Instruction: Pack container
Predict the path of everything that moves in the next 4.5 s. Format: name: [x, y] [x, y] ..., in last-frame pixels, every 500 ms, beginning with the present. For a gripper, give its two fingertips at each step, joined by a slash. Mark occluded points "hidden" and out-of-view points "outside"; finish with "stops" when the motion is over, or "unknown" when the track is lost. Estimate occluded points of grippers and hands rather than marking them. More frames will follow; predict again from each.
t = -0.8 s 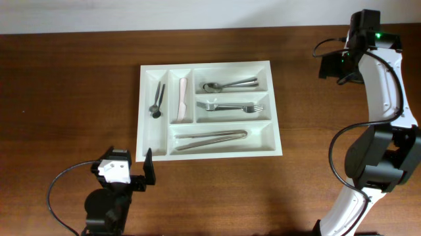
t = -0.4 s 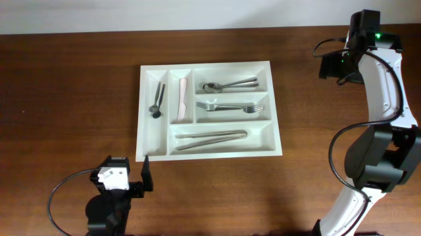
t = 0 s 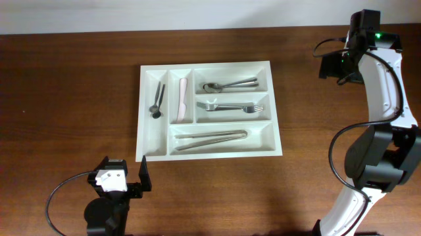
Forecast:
robot's right gripper: [325, 74]/[358, 79] [325, 74]/[358, 79] [325, 73]/[358, 78] [333, 77]/[375, 82] [324, 110]/[367, 113] [302, 140]/[338, 139] [294, 149]/[328, 147] stops

